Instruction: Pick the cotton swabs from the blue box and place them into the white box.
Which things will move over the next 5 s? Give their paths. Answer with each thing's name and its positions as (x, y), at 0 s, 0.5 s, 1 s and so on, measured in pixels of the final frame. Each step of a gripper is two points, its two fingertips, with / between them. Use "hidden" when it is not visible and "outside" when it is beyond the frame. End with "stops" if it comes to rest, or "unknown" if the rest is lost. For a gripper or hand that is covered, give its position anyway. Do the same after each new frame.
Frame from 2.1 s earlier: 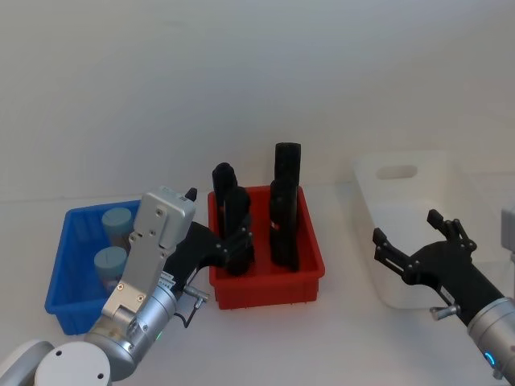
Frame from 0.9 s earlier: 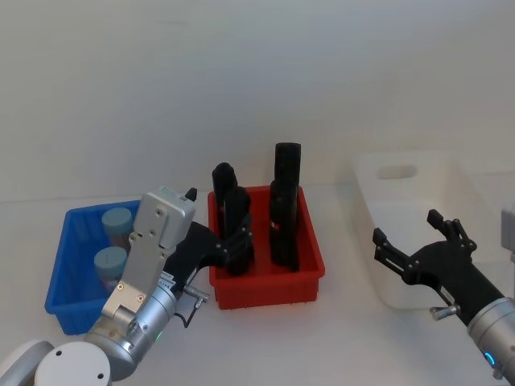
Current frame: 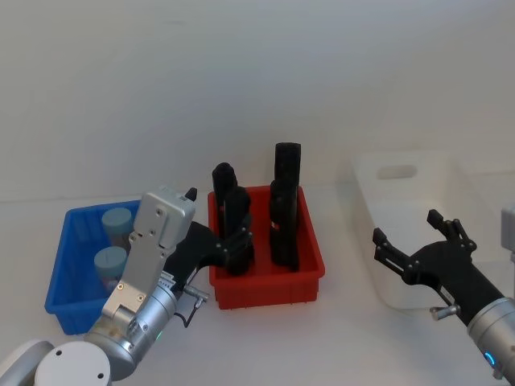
cotton swab jar with blue lid: (113, 270) (113, 270) (113, 270) (113, 270) (113, 270) (113, 270) (113, 270) (113, 270) (119, 256) (135, 228) (175, 191)
robot's left gripper: (186, 203)/(238, 228) (180, 199)/(231, 221) (150, 202)/(200, 218) (110, 217)/(160, 227) (88, 239)/(137, 246) (82, 256)/(129, 261) (80, 259)/(125, 262) (84, 262)/(122, 265) (92, 254)/(122, 256) (112, 212)/(142, 218) (154, 173)/(183, 184)

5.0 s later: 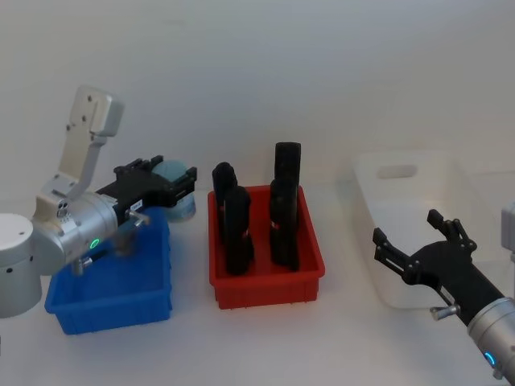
cotton swab jar with blue lid: (175, 191) (211, 180) (227, 176) (232, 175) stops
robot's left gripper: (154, 173)/(183, 184) (195, 156)/(224, 171) (210, 152)/(238, 167) (214, 150)/(242, 166) stops
robot's right gripper: (370, 243)/(421, 224) (370, 243)/(421, 224) (369, 243)/(421, 224) (349, 250)/(398, 226) (304, 255)/(348, 222) (272, 249)/(316, 213) (261, 242)/(306, 206) (253, 231)/(296, 196) (243, 220)/(284, 185) (236, 213)/(276, 178) (218, 223)/(256, 186)

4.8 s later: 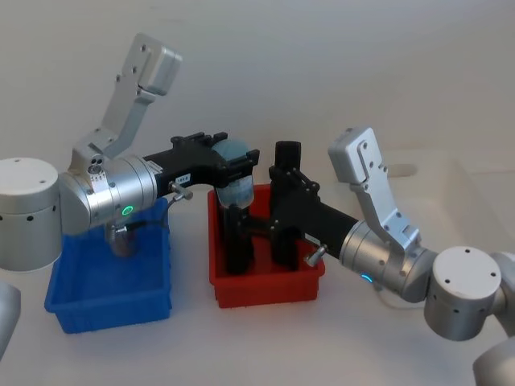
robot's right gripper: (226, 219)/(264, 182) (212, 226)/(250, 188) (212, 218)/(251, 182) (208, 211)/(249, 176) (207, 208)/(249, 174) (209, 211)/(251, 178) (209, 212)/(251, 179) (211, 206)/(242, 183) (212, 202)/(238, 182) (208, 198)/(235, 178) (214, 198)/(241, 179)

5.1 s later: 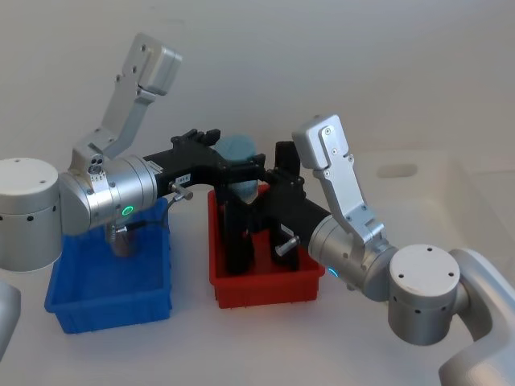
cotton swab jar with blue lid: (238, 170) (254, 173) (284, 174) (332, 171) (394, 177) (436, 194) (432, 228) (438, 265) (434, 265) stops
robot's left gripper: (208, 146)/(251, 170) (208, 146)/(251, 170) (208, 146)/(251, 170) (208, 146)/(250, 170) (208, 146)/(250, 170) (208, 146)/(250, 170) (208, 146)/(250, 170) (208, 146)/(250, 170) (208, 149)/(250, 173) (200, 166)/(245, 192) (193, 186)/(241, 212)
robot's right gripper: (217, 199)/(245, 180) (236, 202)/(265, 185) (264, 201)/(292, 185) (306, 196)/(336, 183) (374, 201)/(407, 191) (415, 212)/(446, 203) (410, 213)/(447, 203) (406, 209)/(452, 196) (405, 206)/(452, 194) (395, 217)/(443, 203) (383, 229)/(432, 213)

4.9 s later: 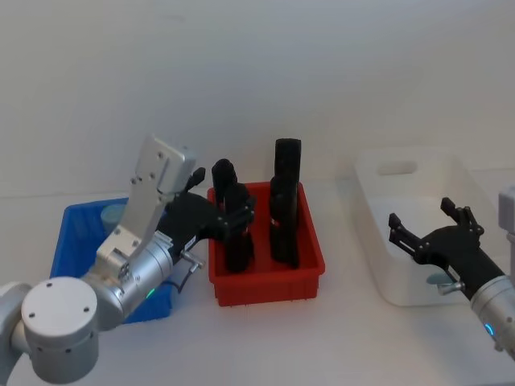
robot's left gripper: (194, 182)/(242, 208) (187, 201)/(239, 226) stops
robot's right gripper: (386, 226)/(434, 211) (373, 239)/(424, 221) (370, 243)/(421, 224) (370, 243)/(421, 224) (370, 243)/(421, 224) (367, 242)/(418, 223) (347, 229)/(392, 207) (314, 216)/(353, 193) (289, 210)/(325, 186) (272, 203)/(307, 181) (261, 205)/(294, 184)

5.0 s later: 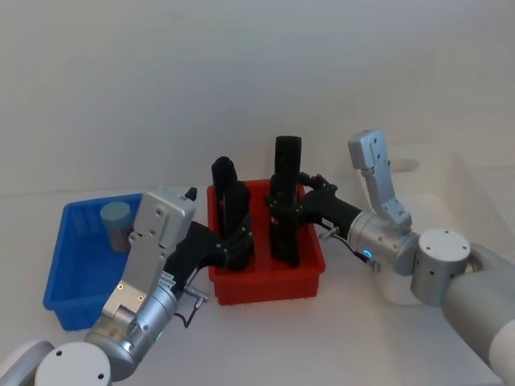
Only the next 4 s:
cotton swab jar with blue lid: hidden hidden hidden hidden hidden hidden (433, 261) (427, 260) (418, 257)
black trash bag roll: (283, 220) (282, 219) (285, 216) (285, 186) (304, 169) (336, 159) (367, 149) (389, 176) (405, 227)
robot's right gripper: (261, 205)/(294, 184) (263, 205)/(285, 191) (271, 199)/(287, 190) (274, 173)/(289, 165) (278, 148)/(292, 140) (298, 134)/(312, 127) (345, 129)/(361, 124) (403, 128)/(421, 125) (415, 143)/(452, 136)

